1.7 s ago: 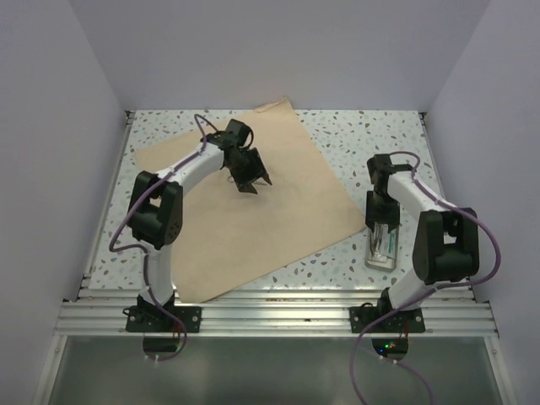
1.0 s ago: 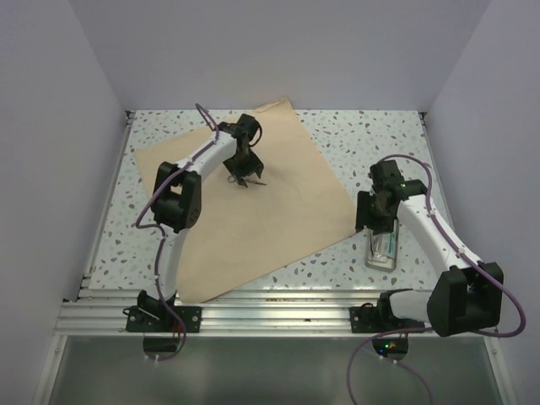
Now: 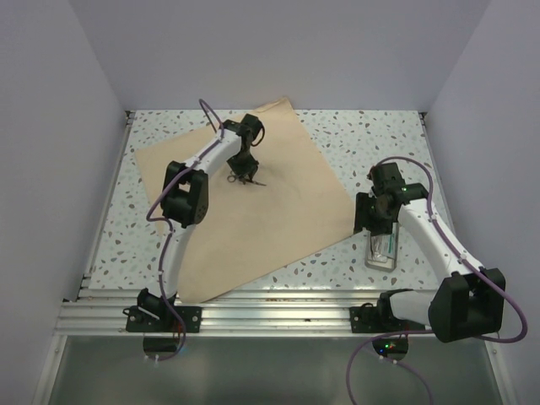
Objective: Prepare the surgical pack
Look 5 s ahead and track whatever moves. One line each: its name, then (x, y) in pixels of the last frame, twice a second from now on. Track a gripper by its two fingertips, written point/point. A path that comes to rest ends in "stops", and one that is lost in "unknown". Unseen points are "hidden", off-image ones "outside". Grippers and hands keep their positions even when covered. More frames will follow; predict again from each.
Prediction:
steel surgical scissors: (245, 179) (243, 180) (241, 185) (241, 184) (241, 184) (242, 184) (243, 186) (240, 202) (240, 214) (244, 215) (257, 215)
robot's left gripper: (244, 183)/(249, 179) (245, 181)/(245, 181) (236, 194)/(236, 194) (239, 193)/(248, 191) (248, 197)/(255, 194) (249, 199)/(254, 197) (251, 199)/(251, 199) (245, 221)/(245, 221) (244, 234)/(244, 234) (245, 237)/(245, 237) (242, 237)/(252, 235)
robot's right gripper: (355, 231)/(371, 233) (354, 231)/(369, 233) (348, 232)/(363, 233) (338, 224)/(353, 226) (339, 225)/(353, 227) (339, 225)/(353, 227) (335, 222)/(350, 225) (300, 212)/(312, 217) (251, 212)/(263, 220) (239, 225)/(248, 231) (248, 224)/(248, 224)

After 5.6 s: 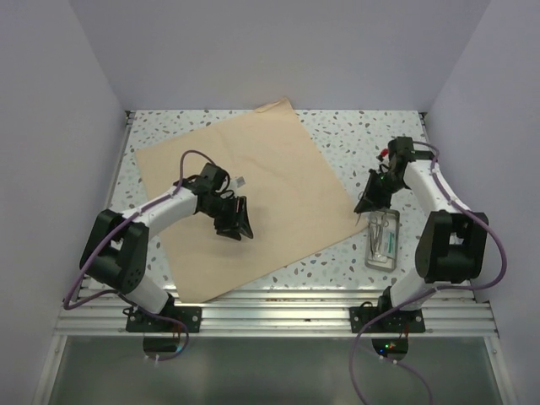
steel surgical scissors: (364, 208) (377, 231) (378, 235) (379, 234) (379, 234) (379, 232) (379, 224) (360, 197) (272, 193) (245, 201) (245, 203)
metal instrument tray: (382, 240) (382, 239) (382, 239) (382, 239) (382, 239) (381, 237) (381, 229) (361, 202) (274, 198) (248, 206) (249, 207)
white and green packet: (389, 243) (389, 243) (389, 243) (389, 243) (389, 243) (387, 241) (388, 234) (366, 210) (279, 205) (252, 213) (253, 213)
robot's left gripper: (242, 238)/(252, 236) (240, 235)/(249, 232) (241, 234)/(250, 232) (241, 236)/(250, 234) (240, 235)/(248, 233) (238, 236)/(247, 234) (236, 236)/(245, 234) (212, 215)/(224, 212) (188, 218)/(202, 214) (188, 220)/(202, 216) (198, 221)/(209, 218)
robot's right gripper: (356, 211)/(356, 211) (373, 234)/(373, 234) (372, 238)/(376, 240) (390, 223)/(401, 227) (397, 231)/(404, 233) (397, 238)/(398, 238) (402, 229)/(402, 229) (370, 200)/(370, 200) (284, 195)/(284, 195) (260, 203)/(268, 206) (286, 182)/(287, 182)

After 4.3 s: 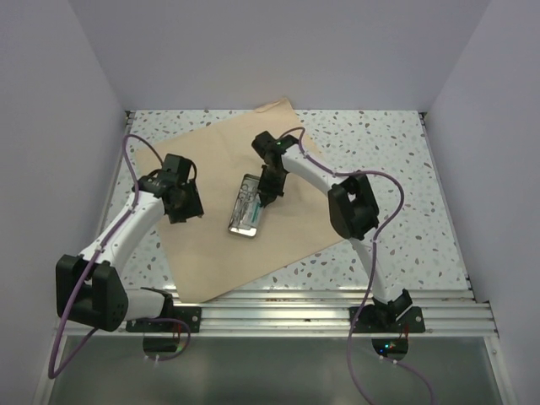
steel surgical scissors: (245, 201) (245, 202) (248, 204) (257, 205) (263, 204) (261, 202) (261, 202) (261, 202) (262, 200) (267, 196) (273, 189)
metal instrument tray: (248, 206) (249, 207) (251, 209) (256, 210) (261, 209) (258, 208) (258, 208) (258, 208) (259, 206) (263, 201) (270, 194)
beige wrapping cloth: (246, 199) (246, 199) (250, 200) (262, 202) (269, 201) stops
white and green packet: (252, 213) (253, 213) (255, 215) (258, 217) (258, 216) (255, 215) (255, 214) (255, 214) (256, 212) (260, 205) (266, 199)
robot's left gripper: (186, 220)/(200, 215) (194, 219)/(208, 215) (204, 220)/(214, 218) (216, 205)/(225, 204) (230, 187)/(240, 182) (207, 181)/(217, 177) (197, 207)/(207, 203) (194, 212)/(205, 208) (193, 211)/(203, 207) (187, 209)/(197, 204) (185, 208)/(195, 204)
robot's right gripper: (265, 205)/(265, 205) (265, 192)/(278, 194) (315, 185)/(315, 185) (321, 224)/(321, 224) (296, 244)/(296, 244) (322, 218)/(333, 218) (299, 199)/(319, 198) (283, 198)/(297, 196) (285, 202)/(291, 201) (294, 200)/(294, 200) (302, 190)/(303, 190)

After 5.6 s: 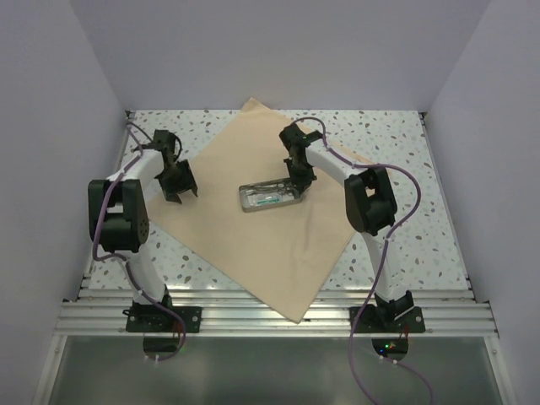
steel surgical scissors: (274, 190) (274, 191) (274, 192) (281, 194) (292, 191) (297, 190) (299, 191) (299, 191) (298, 190) (290, 185) (282, 186)
metal instrument tray: (271, 195) (271, 196) (271, 197) (278, 200) (289, 197) (294, 196) (296, 197) (296, 197) (295, 195) (285, 189) (277, 190)
white and green packet: (267, 200) (267, 201) (267, 202) (274, 205) (284, 203) (290, 202) (292, 202) (292, 202) (291, 201) (281, 192) (274, 194)
robot's left gripper: (182, 201)/(196, 195) (179, 196)/(194, 189) (178, 196)/(193, 189) (180, 198)/(195, 191) (190, 210)/(198, 206) (193, 211)/(200, 208) (191, 211)/(196, 207) (181, 201)/(192, 193) (181, 193)/(191, 185) (180, 187)/(190, 179) (179, 187)/(190, 179)
robot's right gripper: (301, 191)/(301, 191) (301, 192)/(301, 192) (300, 193)/(300, 193) (301, 198)/(307, 196) (344, 182)/(346, 183) (335, 186)/(336, 186) (351, 193)/(352, 193) (323, 187)/(335, 188) (319, 185)/(327, 186) (314, 192)/(314, 192) (307, 193)/(307, 193)

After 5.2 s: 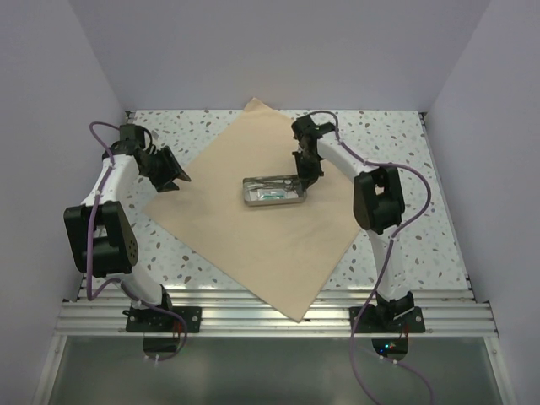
beige wrapping cloth: (270, 205) (270, 205) (270, 205) (270, 205) (270, 205) (270, 205) (270, 205) (270, 205) (270, 205) (270, 203) (269, 191)
robot's left gripper: (179, 187)/(190, 179) (179, 188)/(189, 180) (179, 188)/(189, 180) (179, 188)/(189, 180) (179, 188)/(190, 180) (180, 196)/(191, 188) (182, 209)/(193, 202) stops
robot's right gripper: (304, 188)/(304, 188) (303, 195)/(303, 195) (301, 195)/(301, 195) (301, 194)/(302, 194) (293, 191)/(310, 187) (315, 239)/(336, 234) (298, 321)/(311, 311) (291, 318)/(300, 311) (295, 316)/(300, 313) (297, 309)/(297, 309) (280, 222)/(280, 222)

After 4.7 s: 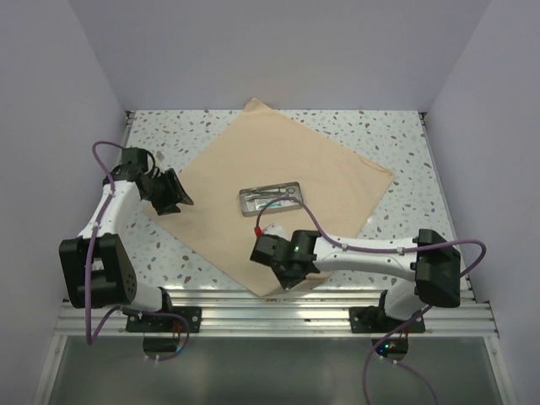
beige wrapping cloth: (270, 201) (267, 182) (267, 175) stops
robot's left gripper: (181, 210)/(192, 203) (178, 207)/(190, 200) (171, 200)/(183, 193) (172, 202)/(184, 195) (172, 203)/(184, 196) (171, 201)/(184, 194) (175, 202)/(187, 194) (202, 209)/(205, 207) (203, 217)/(205, 216) (200, 225)/(202, 224) (194, 222)/(197, 220)
robot's right gripper: (290, 282)/(290, 282) (270, 179)/(270, 179) (273, 146)/(273, 146) (264, 140)/(264, 140) (266, 145)/(266, 145) (266, 151)/(266, 151) (264, 152)/(268, 150) (288, 140)/(299, 140) (340, 192)/(340, 192) (332, 201)/(332, 201) (343, 209)/(343, 209)

